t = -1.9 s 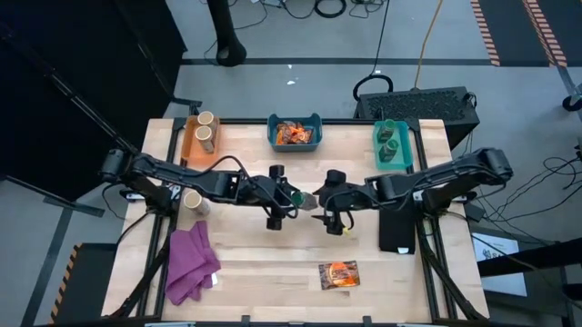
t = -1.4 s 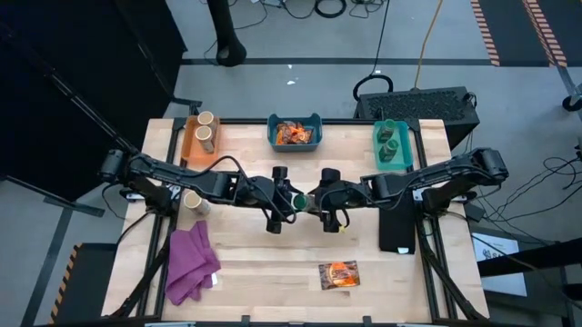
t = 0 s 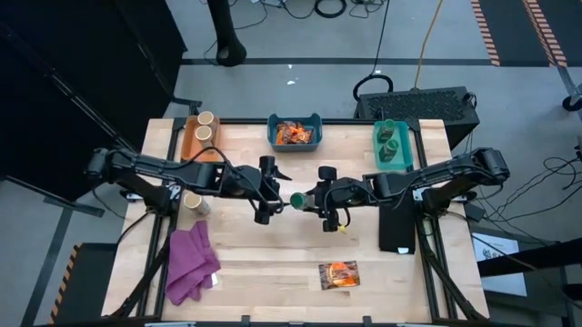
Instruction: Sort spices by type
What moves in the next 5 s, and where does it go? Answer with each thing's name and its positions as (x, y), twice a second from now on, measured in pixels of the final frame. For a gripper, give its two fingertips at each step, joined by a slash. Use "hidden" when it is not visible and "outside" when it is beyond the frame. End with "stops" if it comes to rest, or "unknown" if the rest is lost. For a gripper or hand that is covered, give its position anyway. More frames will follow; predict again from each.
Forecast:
green-lidded spice jar: (304, 202) (308, 200) (313, 198) (316, 197) (316, 195) (311, 192) (306, 192) (302, 192) (301, 192) (301, 192) hidden
robot's left gripper: (291, 180)/(289, 203) (287, 185)/(284, 206) (302, 189)/(301, 212) (314, 186)/(314, 208) (316, 189)/(316, 205) (312, 186)/(313, 199) (298, 187)/(300, 199) (299, 186)/(302, 198) (301, 186)/(304, 199) (301, 187)/(303, 200) (300, 182)/(304, 201)
robot's right gripper: (304, 207)/(304, 196) (307, 201)/(308, 190) (311, 204)/(311, 193) (311, 204)/(311, 193) (311, 203)/(312, 192) (313, 204)/(316, 185) (322, 195)/(326, 177) (308, 195)/(311, 176) (304, 201)/(305, 182) (304, 198)/(305, 186) (311, 192)/(314, 182)

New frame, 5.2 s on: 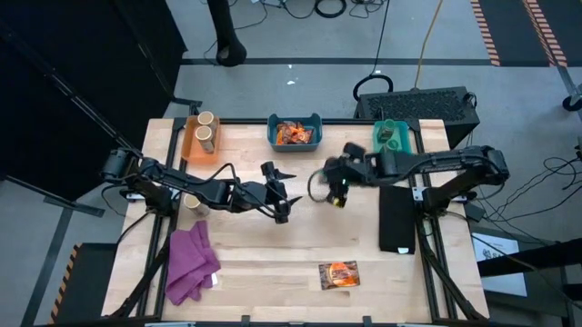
robot's left gripper: (297, 177)/(302, 196) (285, 159)/(294, 178) (281, 161)/(289, 179) stops
robot's right gripper: (327, 179)/(330, 170) (376, 136)/(386, 132) (395, 157)/(405, 155) (396, 152)/(406, 150) (395, 148)/(405, 146) (391, 147)/(401, 146) (391, 153)/(400, 152) stops

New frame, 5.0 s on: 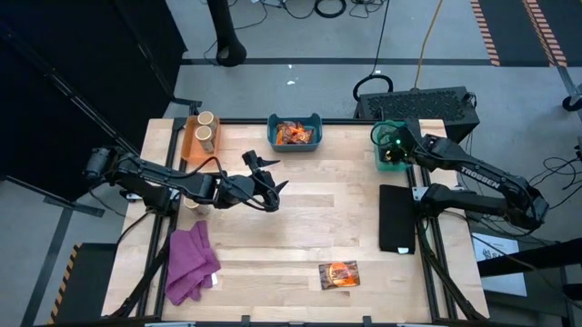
robot's right gripper: (393, 151)/(404, 150) (389, 144)/(396, 142) (379, 145)/(379, 145) (386, 142)/(386, 142) (386, 142)/(386, 142) (419, 149)/(419, 149) (412, 154)/(412, 154) (404, 160)/(404, 160) (414, 158)/(414, 158) (404, 151)/(404, 151) (403, 139)/(403, 139)

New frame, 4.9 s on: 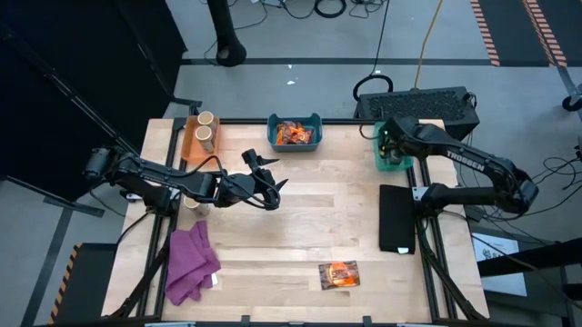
robot's left gripper: (280, 160)/(288, 178) (280, 160)/(288, 178) (280, 160)/(288, 178) (280, 160)/(288, 178) (280, 162)/(288, 181) (286, 204)/(287, 226) (274, 213)/(275, 236) (265, 220)/(264, 245) (255, 214)/(258, 235) (201, 200)/(215, 214) (194, 192)/(207, 204)
robot's right gripper: (404, 144)/(404, 144) (401, 135)/(401, 135) (398, 138)/(398, 138) (394, 139)/(394, 139) (368, 137)/(368, 137) (347, 172)/(347, 172) (340, 202)/(340, 202) (334, 218)/(334, 218) (333, 231)/(333, 231) (330, 217)/(330, 217) (319, 200)/(319, 200)

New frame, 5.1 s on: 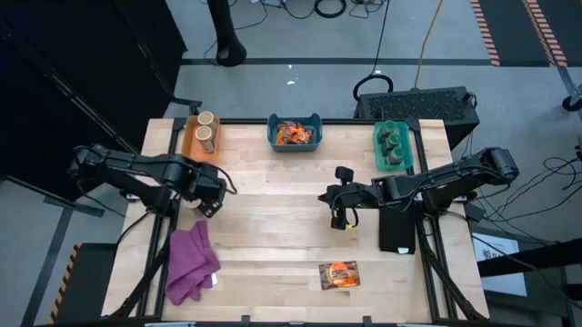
robot's left gripper: (194, 190)/(206, 202) (184, 194)/(194, 207) (187, 194)/(197, 206) (192, 194)/(202, 207) (192, 193)/(204, 209) (183, 192)/(198, 206) (184, 189)/(198, 204) stops
robot's right gripper: (319, 198)/(319, 198) (319, 187)/(319, 187) stops

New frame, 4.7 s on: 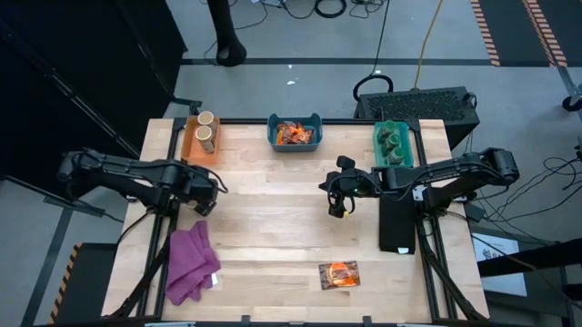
beige-lidded spice jar: (196, 203) (196, 203) (196, 203) hidden hidden hidden hidden (202, 133) (201, 135) stops
robot's left gripper: (187, 191)/(202, 203) (187, 193)/(203, 206) (187, 194)/(203, 206) (202, 199)/(217, 211) (202, 203)/(213, 214) (213, 194)/(224, 206) (195, 138)/(209, 148) (179, 118)/(194, 125) (181, 115)/(195, 123) (183, 119)/(198, 126) (180, 113)/(196, 119)

